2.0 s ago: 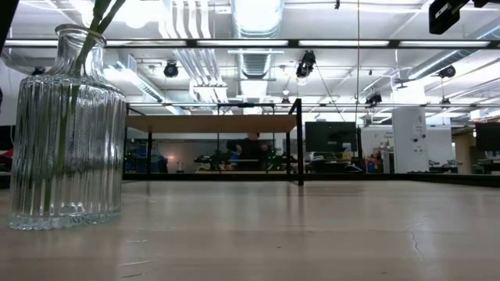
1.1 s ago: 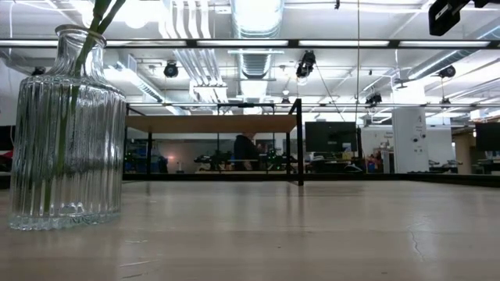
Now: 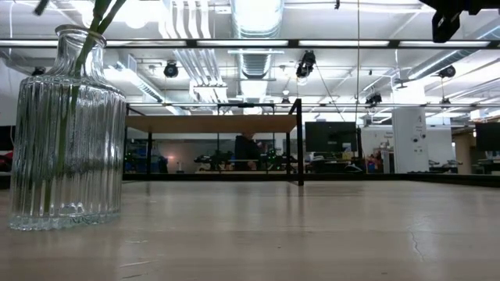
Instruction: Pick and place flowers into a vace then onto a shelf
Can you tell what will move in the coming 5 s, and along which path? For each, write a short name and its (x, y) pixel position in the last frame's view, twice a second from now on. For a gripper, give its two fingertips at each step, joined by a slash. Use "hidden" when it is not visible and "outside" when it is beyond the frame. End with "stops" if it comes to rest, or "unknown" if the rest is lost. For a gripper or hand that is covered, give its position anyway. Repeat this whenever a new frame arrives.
pale pink tulip: (43, 2) (51, 2) (89, 5) (85, 29) (81, 54) (78, 66) stops
robot's left gripper: outside outside outside outside outside outside outside outside (116, 9)/outside (78, 54)/(49, 14) (76, 87)/(46, 50)

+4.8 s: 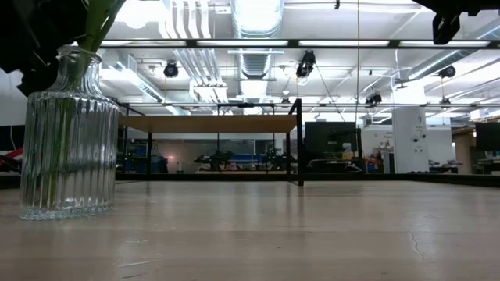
ribbed glass vase: (71, 139) (78, 138) (94, 137) (99, 137) (100, 136) (98, 131) (143, 102) (187, 73) (194, 66) (179, 78) (175, 95)
pale pink tulip: (78, 66) (86, 66) (99, 64) (105, 62) (110, 62) (125, 57) (154, 43) (184, 29) (187, 29) (175, 41) (169, 57)
red and white tulips: (80, 72) (87, 70) (100, 69) (105, 68) (110, 66) (126, 61) (156, 47) (186, 33) (193, 33) (187, 44) (186, 59)
robot's left gripper: (76, 67)/(46, 27) (98, 80)/(51, 21) (125, 85)/(69, 26) (156, 91)/(112, 43) (153, 91)/(124, 60) (161, 58)/(140, 33) (166, 45)/(153, 28) (212, 16)/(212, 4) (197, 24)/(201, 20) (179, 50)/(185, 50) (176, 67)/(182, 67)
robot's right gripper: outside outside outside (406, 0)/(406, 1) (406, 0)/(406, 1) (406, 0)/(406, 1) (406, 1)/(406, 1) (406, 3)/(406, 3) (406, 4)/(406, 5) (404, 10)/(404, 10) (404, 10)/(404, 10)

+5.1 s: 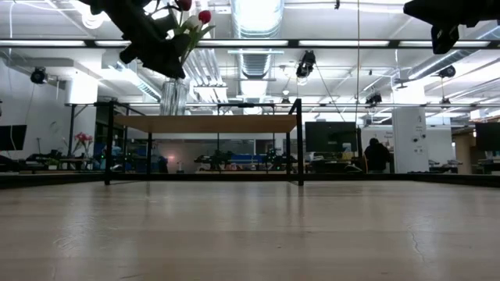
robot's left gripper: (175, 67)/(181, 67) (171, 68)/(185, 67) (163, 50)/(177, 49) (161, 31)/(166, 18) (141, 19)/(141, 16) (134, 30)/(134, 30) (133, 28)/(133, 28) (145, 32)/(138, 18) outside outside (258, 2)/outside
robot's right gripper: (404, 10)/(404, 10) (404, 10)/(404, 10) (404, 10)/(404, 10) (404, 9)/(404, 10) (405, 7)/(405, 7) (395, 5)/(390, 21) (394, 5)/(387, 27) (385, 19)/(381, 38) (385, 10)/(381, 31) stops

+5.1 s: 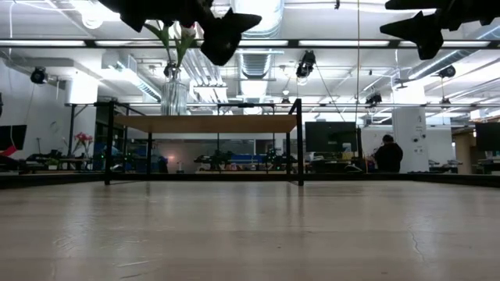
smooth tapered glass vase with tulips: hidden hidden hidden hidden hidden hidden hidden hidden hidden (498, 144) (447, 100)
robot's left gripper: (262, 8)/outside (291, 29)/outside (366, 19)/outside (486, 44)/outside (498, 42)/outside outside outside outside outside outside outside
robot's right gripper: (385, 10)/(380, 29) outside/(383, 11) outside/(384, 7) outside/(387, 5) outside/(389, 2) stops

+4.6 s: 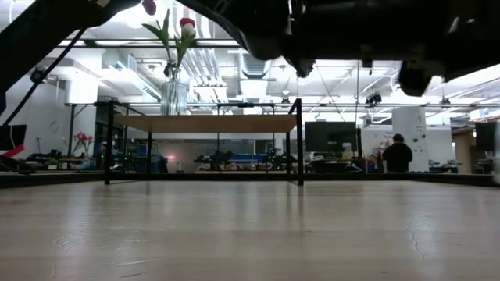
smooth tapered glass vase with tulips: (498, 144) (434, 89) (370, 34) (323, 23) (288, 42) (267, 59) (250, 74) (247, 82) stops
robot's left gripper: outside outside outside outside (293, 15)/(303, 9) (258, 31)/(267, 25) (251, 47)/(261, 42) (247, 58)/(257, 53) (246, 60)/(258, 55) (242, 63)/(261, 54) (230, 59)/(248, 50)

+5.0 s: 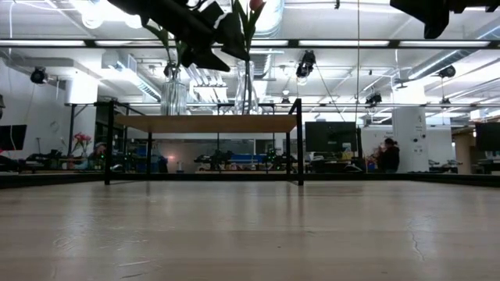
robot's left gripper: (230, 59)/(248, 50) (236, 54)/(253, 40) (249, 3)/(250, 1) (170, 4)/(170, 4) (129, 26)/(129, 26) (125, 34)/(125, 34) (126, 38)/(126, 38) (125, 54)/(125, 54) (126, 63)/(126, 63) stops
robot's right gripper: outside/(390, 2) outside/(390, 3) outside/(391, 2) outside/(391, 2) outside/(389, 14) outside (391, 29)/(391, 29) (386, 48)/(386, 48) (386, 52)/(386, 52) stops

